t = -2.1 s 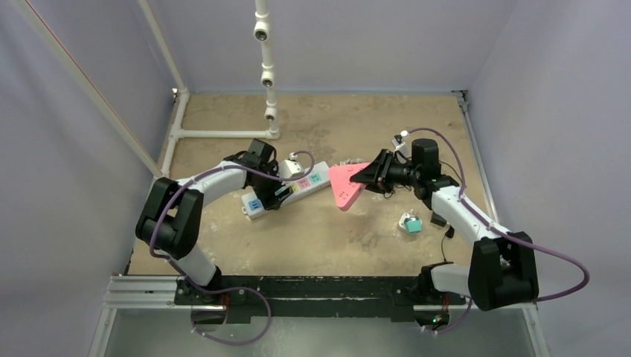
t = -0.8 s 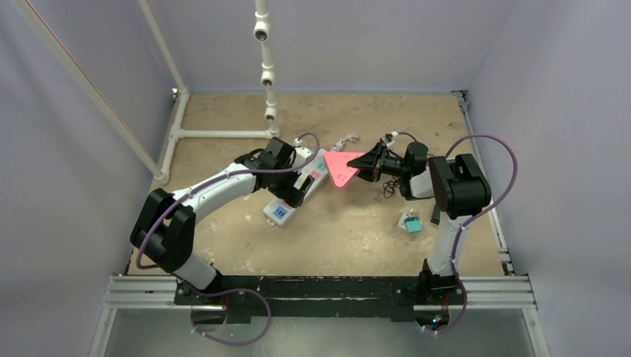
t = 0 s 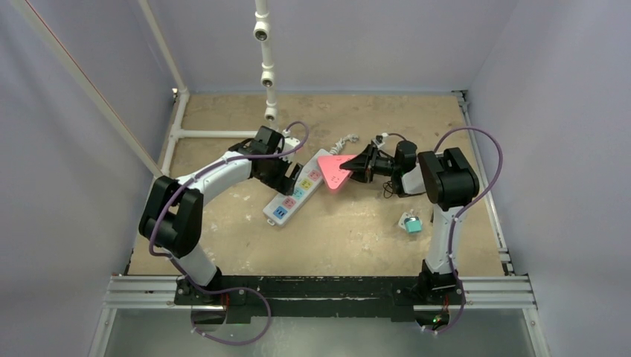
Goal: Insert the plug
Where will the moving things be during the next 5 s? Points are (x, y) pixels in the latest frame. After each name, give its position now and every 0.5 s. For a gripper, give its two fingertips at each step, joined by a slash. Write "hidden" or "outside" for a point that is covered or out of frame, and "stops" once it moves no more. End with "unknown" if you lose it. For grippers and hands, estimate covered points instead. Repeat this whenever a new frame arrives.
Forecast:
robot's left gripper: (275, 183)/(292, 193) (275, 187)/(288, 196) (274, 189)/(286, 198) (275, 190)/(286, 198) (276, 189)/(287, 197) (293, 159)/(306, 170) (306, 160)/(319, 171) (309, 159)/(321, 170) (312, 157)/(323, 168) (313, 155)/(324, 167) (301, 157)/(318, 176)
robot's right gripper: (341, 167)/(341, 172) (340, 167)/(340, 172) (339, 167)/(339, 171) (338, 168)/(338, 173) (338, 170)/(339, 174) (338, 172)/(339, 176) (339, 174)/(339, 179) (338, 172)/(340, 182) (337, 170)/(343, 185) (342, 170)/(354, 184) (363, 147)/(379, 160)

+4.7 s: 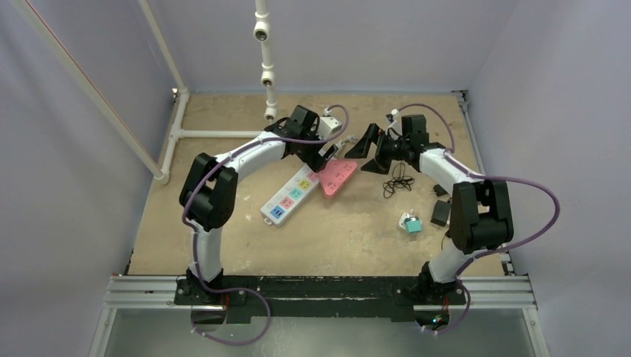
white power strip: (298, 188) (298, 188) (298, 186) (304, 190) (310, 197) stops
pink triangular socket adapter: (335, 177) (335, 177) (336, 183) (340, 195) (345, 205) stops
small black plug with cable: (443, 188) (443, 188) (443, 188) (443, 188) (443, 188) (442, 187) (433, 182) (399, 150) (348, 115) (319, 126) (309, 147)
robot's left gripper: (309, 151)/(325, 168) (289, 179)/(304, 199) (283, 187)/(293, 204) (286, 186)/(291, 204) (298, 198)/(300, 217) (292, 190)/(297, 215) (291, 165)/(301, 189) (293, 144)/(308, 168) (306, 126)/(322, 145) (293, 124)/(301, 157) (291, 126)/(291, 164)
robot's right gripper: (347, 156)/(361, 168) (373, 141)/(389, 154) (392, 143)/(411, 159) (434, 169)/(451, 191) (441, 178)/(455, 198) (444, 179)/(451, 188) (436, 178)/(439, 182) (402, 144)/(407, 149) (348, 105)/(355, 107) (318, 117)/(322, 116) (307, 143)/(306, 140)

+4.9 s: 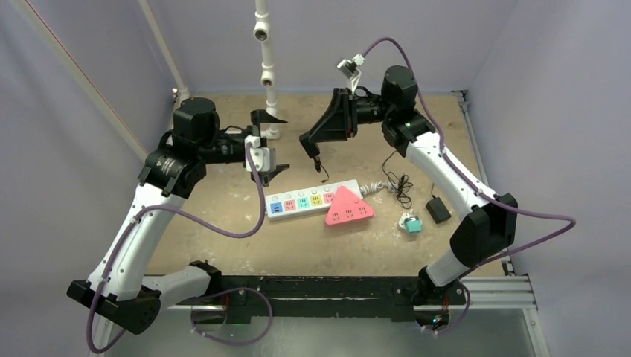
small black plug with cable: (310, 145) (302, 157) (297, 166) (297, 170) (296, 171) (297, 173) (257, 180) (231, 187) (250, 191) (274, 192) (284, 193)
robot's left gripper: (288, 126)/(290, 166) (297, 135)/(292, 165) (303, 153)/(294, 180) (301, 154)/(294, 176) (301, 164)/(296, 177) (300, 170)/(297, 178) (273, 180)/(272, 188) (234, 173)/(237, 179) (256, 195)/(256, 201) (279, 194)/(279, 199) (286, 198)/(286, 203)
robot's right gripper: (309, 139)/(308, 136) (300, 157)/(297, 154) (296, 161)/(293, 159) (296, 166)/(292, 164) (295, 166)/(291, 163) (296, 165)/(285, 157) (298, 123)/(312, 116) (309, 129)/(331, 124) (321, 140)/(345, 136) (327, 146)/(352, 142) (328, 152)/(352, 148)

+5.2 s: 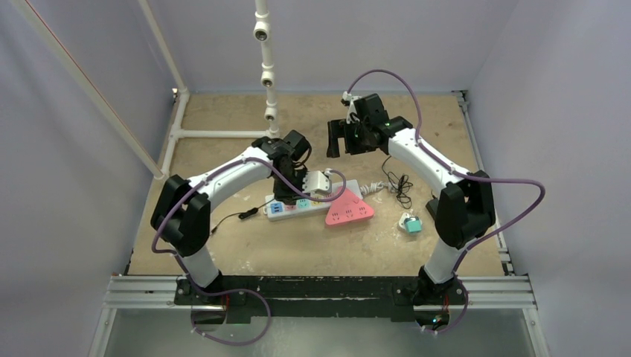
robot's left gripper: (290, 198)/(290, 203) (288, 197)/(288, 202) (290, 200)/(289, 206) (288, 199)/(288, 204) (289, 200)/(289, 205) (289, 200)/(290, 206) (289, 202)/(290, 207) (287, 200)/(287, 206) (287, 201)/(287, 206) (284, 196)/(286, 220) (287, 193)/(289, 203)

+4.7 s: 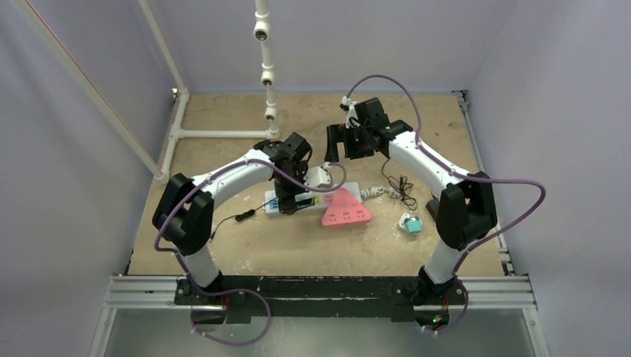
robot's left gripper: (288, 190)/(292, 214) (288, 195)/(289, 201) (287, 196)/(288, 201) (281, 186)/(286, 211) (271, 160)/(284, 185) (261, 150)/(278, 173) (263, 149)/(279, 172) (266, 151)/(281, 173) (265, 150)/(281, 171) (261, 145)/(277, 166) (260, 146)/(276, 167)
robot's right gripper: (326, 159)/(350, 155) (327, 158)/(350, 154) (328, 157)/(351, 154) (345, 154)/(371, 155) (396, 184)/(421, 199) (416, 188)/(436, 208) (428, 197)/(446, 218) (430, 187)/(449, 206) (438, 174)/(458, 193) (420, 196)/(439, 215) (416, 192)/(435, 211)

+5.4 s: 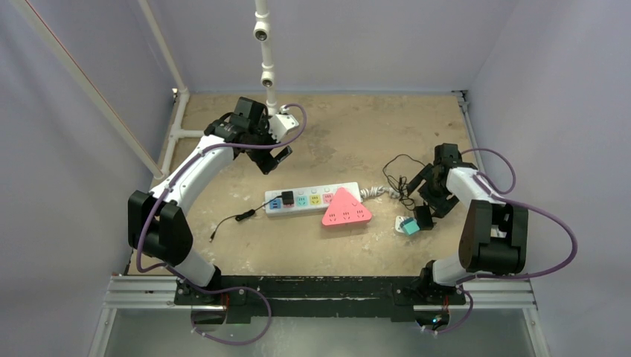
robot's right gripper: (411, 195)/(431, 214) (411, 197)/(431, 217) (410, 207)/(428, 223) (415, 212)/(425, 221) (434, 178)/(434, 179) (409, 179)/(422, 191) (416, 199)/(429, 211) (425, 200)/(437, 211) (426, 204)/(434, 212) (429, 200)/(432, 203) (429, 190)/(435, 196)

